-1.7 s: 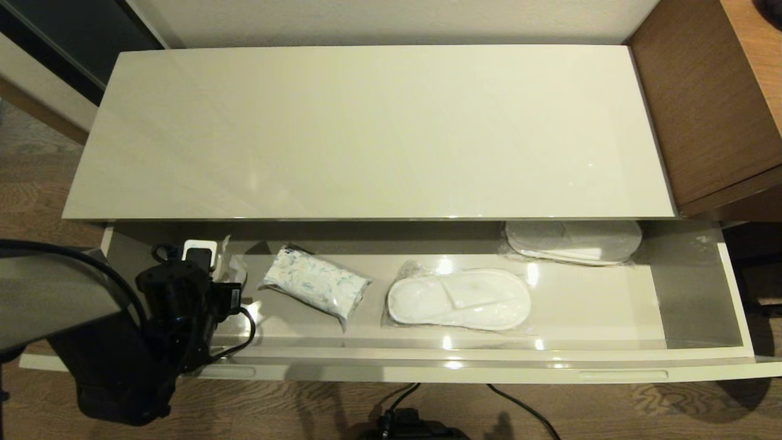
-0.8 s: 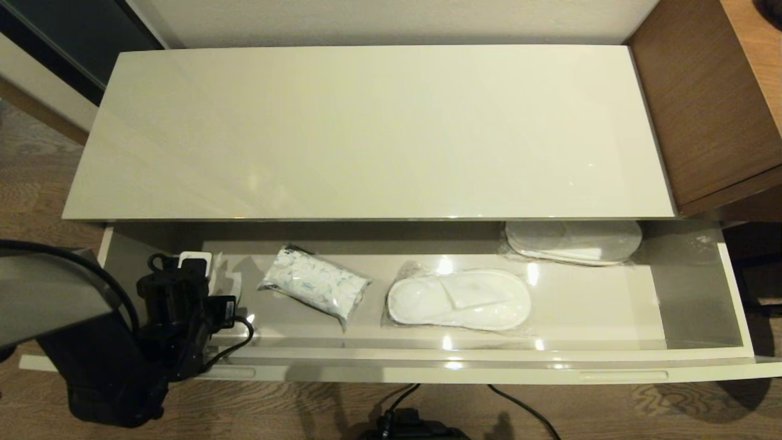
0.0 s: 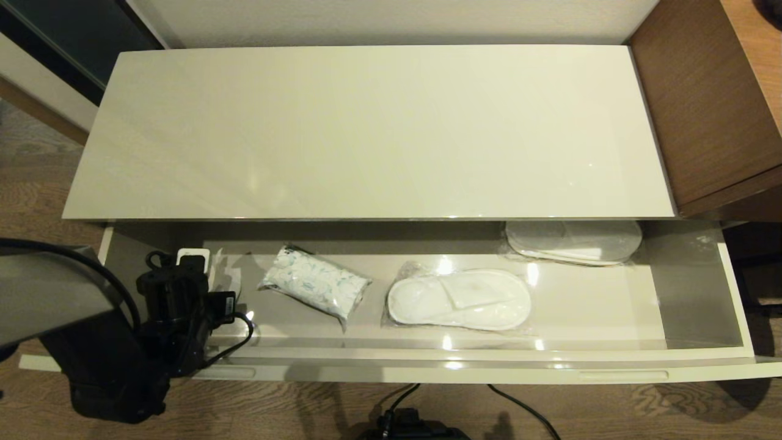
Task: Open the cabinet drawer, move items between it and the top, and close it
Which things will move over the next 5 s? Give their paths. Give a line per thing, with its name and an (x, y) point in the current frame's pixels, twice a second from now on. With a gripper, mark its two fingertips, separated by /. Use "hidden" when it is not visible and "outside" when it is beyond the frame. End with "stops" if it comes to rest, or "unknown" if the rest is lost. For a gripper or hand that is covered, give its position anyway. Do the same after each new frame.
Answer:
robot's left gripper: (200, 284)/(225, 284) (192, 285)/(236, 285) (186, 286)/(240, 285) (184, 286)/(243, 284) (185, 283)/(245, 281) (181, 273)/(244, 272) (170, 258)/(238, 259) (153, 240)/(228, 242) (138, 229)/(200, 232) (113, 221)/(117, 222) (77, 242)/(81, 242)

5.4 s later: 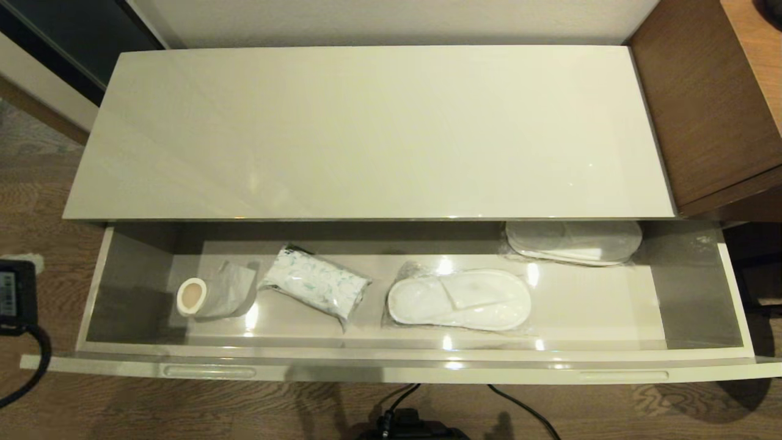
robot's left gripper: (42, 255)/(46, 255) outside outside outside outside outside outside outside (23, 411)/(26, 412) (147, 372)/(150, 371) (185, 374)/(187, 373)
robot's right gripper: outside outside outside outside outside outside outside outside outside (713, 380)/(715, 380) outside

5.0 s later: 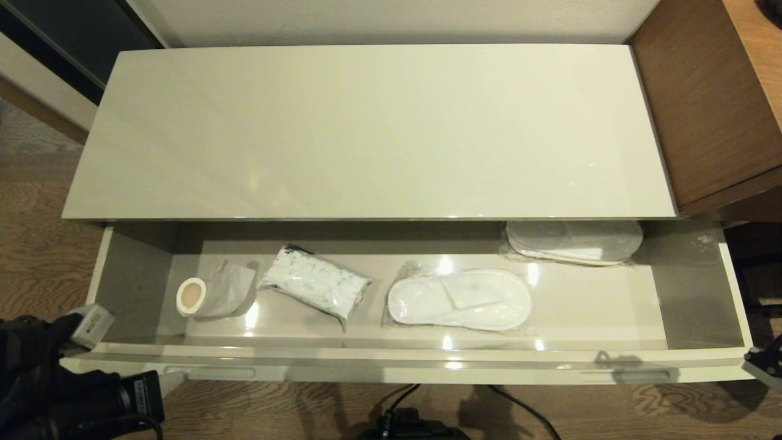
translucent bottle with round cap: (216, 291) (216, 291) (216, 291) (216, 291) (217, 289) (221, 260) hidden hidden hidden hidden hidden
white cabinet drawer: (413, 302) (413, 302) (413, 302) (413, 302) (413, 300) (413, 278) (413, 244) (413, 237) stops
robot's left gripper: (185, 374)/(187, 373) (185, 382)/(187, 382) (179, 417)/(182, 416) (181, 425)/(183, 425) (204, 402)/(207, 401) (203, 324)/(205, 324) (206, 278)/(208, 277) (188, 255)/(191, 254) (154, 256)/(156, 255) (78, 358)/(81, 358) outside
robot's right gripper: outside outside outside outside (624, 430)/(626, 430) (602, 362)/(604, 363) (603, 302)/(605, 303) (634, 270)/(636, 270) (674, 265)/(675, 266) outside outside

